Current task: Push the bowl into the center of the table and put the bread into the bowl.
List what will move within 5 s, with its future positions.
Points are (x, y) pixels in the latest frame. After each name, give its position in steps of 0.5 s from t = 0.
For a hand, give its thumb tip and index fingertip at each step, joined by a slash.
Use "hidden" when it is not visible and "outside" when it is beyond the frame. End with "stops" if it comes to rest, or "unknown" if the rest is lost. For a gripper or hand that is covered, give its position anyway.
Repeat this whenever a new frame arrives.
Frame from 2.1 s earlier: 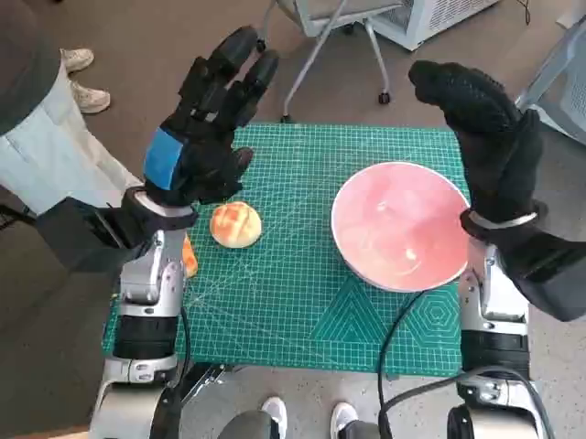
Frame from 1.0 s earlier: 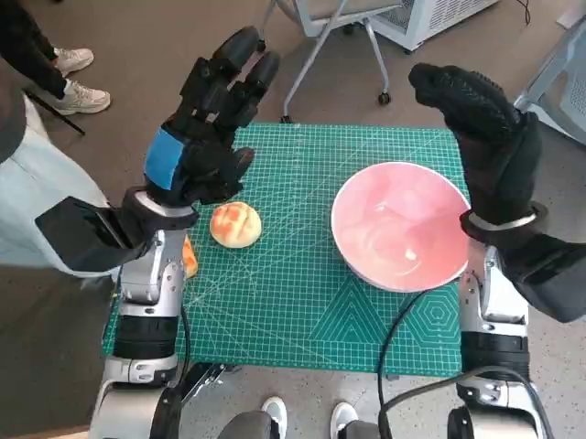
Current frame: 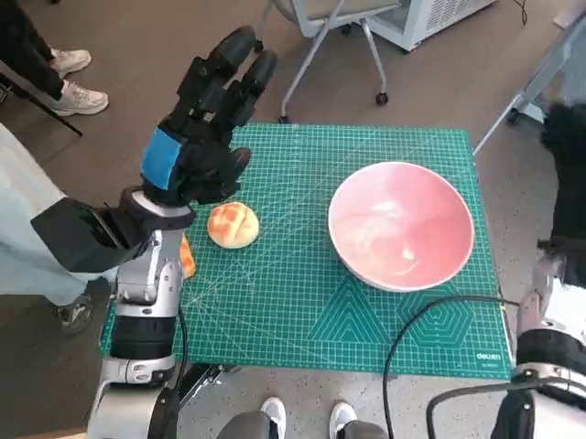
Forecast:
pink bowl: (402, 226) (402, 226) (402, 226) (375, 221) (349, 215) (328, 211) stops
left robot hand: (245, 152)/(249, 30) (241, 152)/(244, 31) (237, 153)/(238, 31) (228, 158)/(224, 38) (218, 163)/(211, 44) (210, 166)/(199, 49) (209, 166)/(196, 50) (212, 163)/(198, 46) (230, 161)/(222, 37) (245, 164)/(247, 32) (211, 177)/(216, 57)
right robot hand: (584, 121)/(552, 110) (557, 154)/(520, 142) (528, 187)/(487, 175) (503, 175)/(461, 163) (478, 163)/(435, 151) (459, 152)/(416, 140) (481, 139)/(436, 123) (509, 105)/(435, 77) (499, 105)/(402, 71) (486, 121)/(381, 82) (485, 121)/(380, 81)

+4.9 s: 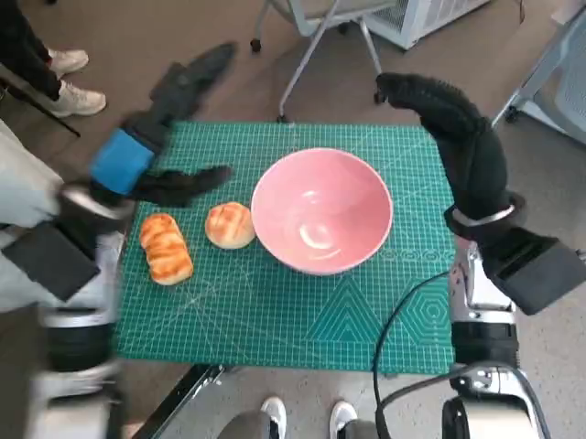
long bread roll: (171, 247) (171, 247) (171, 247) (171, 247) (172, 242) (174, 234) (175, 228) (177, 230) (180, 195) (220, 154) (319, 148)
left robot hand: (228, 171)/(232, 47) (142, 200)/(151, 101) (136, 234)/(165, 154) (144, 254)/(178, 199) (156, 258)/(188, 216) (165, 256)/(197, 218) (170, 256)/(204, 222) (167, 261)/(201, 233) (170, 234)/(201, 200) (199, 195)/(230, 161) (285, 188)/(328, 160)
right robot hand: (485, 121)/(380, 80) (482, 120)/(382, 84) (482, 115)/(381, 80) (486, 112)/(383, 78) (490, 111)/(385, 76) (492, 110)/(387, 75) (494, 109)/(389, 74) (495, 110)/(390, 75) (497, 110)/(393, 75) stops

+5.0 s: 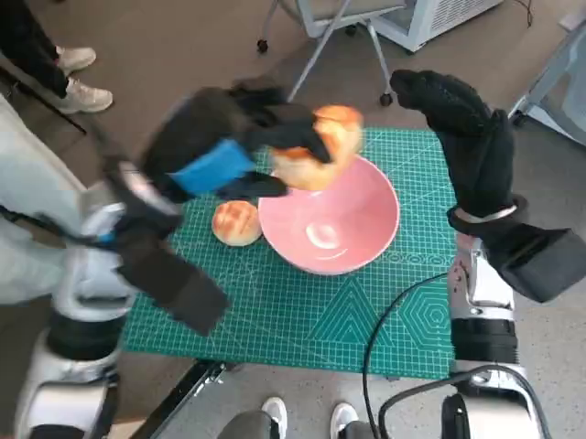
long bread roll: (319, 148) (344, 176) (339, 197) (328, 211) (324, 226) stops
left robot hand: (285, 188)/(328, 160) (317, 206)/(359, 183) (316, 218)/(358, 200) (309, 224)/(356, 198) (306, 227)/(360, 173) (291, 224)/(343, 136) (245, 208)/(285, 96) (226, 219)/(259, 115) (232, 229)/(262, 138) (236, 231)/(264, 155) (233, 233)/(256, 165)
right robot hand: (500, 112)/(395, 78) (513, 115)/(410, 83) (525, 123)/(422, 85) (529, 127)/(425, 85) (525, 127)/(423, 87) (518, 127)/(417, 88) (515, 124)/(412, 88) (513, 123)/(409, 89) (514, 122)/(409, 88) (517, 117)/(416, 87) (523, 116)/(419, 86)

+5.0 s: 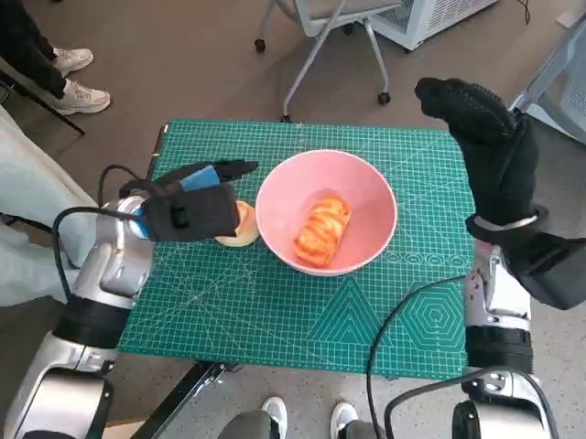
round bread bun: (235, 224) (235, 224) (241, 237) (244, 242) stops
left robot hand: (233, 233)/(256, 165) (231, 244)/(253, 187) (228, 239)/(253, 210) (226, 233)/(250, 214) (219, 235)/(245, 209) (209, 242)/(241, 207) (206, 252)/(237, 203) (214, 268)/(236, 196) (222, 280)/(236, 189) (233, 274)/(242, 185) (248, 276)/(255, 194)

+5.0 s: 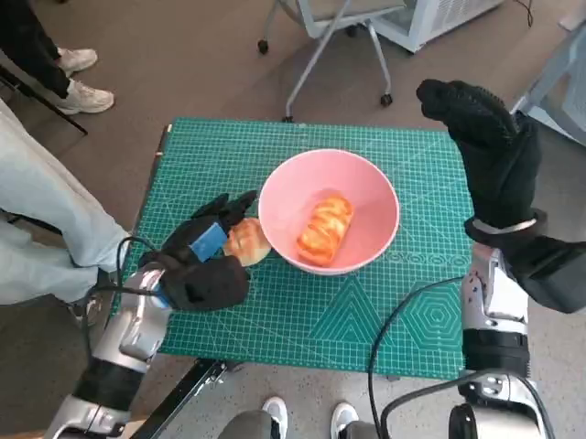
round bread bun: (244, 242) (244, 242) (244, 240) (244, 231) (240, 221) (237, 199) (233, 178) (277, 172) (307, 183) (305, 192) (297, 200)
left robot hand: (248, 276)/(255, 194) (254, 271)/(258, 199) (256, 264)/(261, 200) (254, 252)/(259, 202) (249, 242)/(257, 195) (247, 224)/(255, 171) (245, 206)/(253, 148) (284, 201)/(303, 144) (309, 211)/(336, 157) (313, 209)/(337, 140) (315, 204)/(333, 114)
right robot hand: (528, 125)/(421, 88) (532, 123)/(424, 88) (532, 124)/(424, 88) (531, 125)/(423, 89) (531, 126)/(422, 91) (531, 127)/(422, 91) (531, 127)/(421, 91) (532, 131)/(421, 95) (538, 134)/(426, 97) (544, 134)/(431, 96) (549, 134)/(436, 95)

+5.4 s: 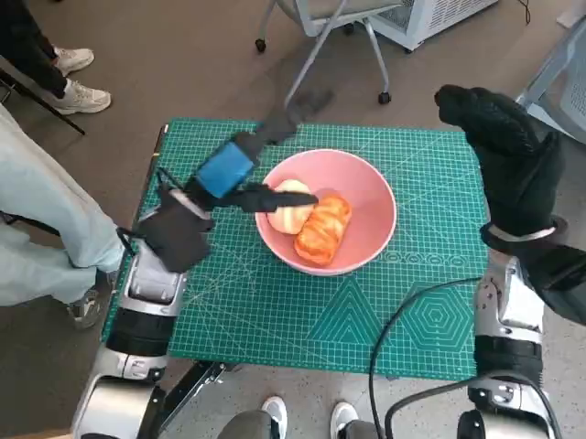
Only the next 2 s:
left robot hand: (316, 199)/(330, 94) (292, 164)/(282, 32) (274, 160)/(264, 14) (269, 163)/(266, 16) (268, 166)/(269, 19)
right robot hand: (554, 134)/(439, 93) (552, 128)/(433, 83) (551, 120)/(427, 73) (545, 118)/(423, 72) (540, 118)/(421, 73)

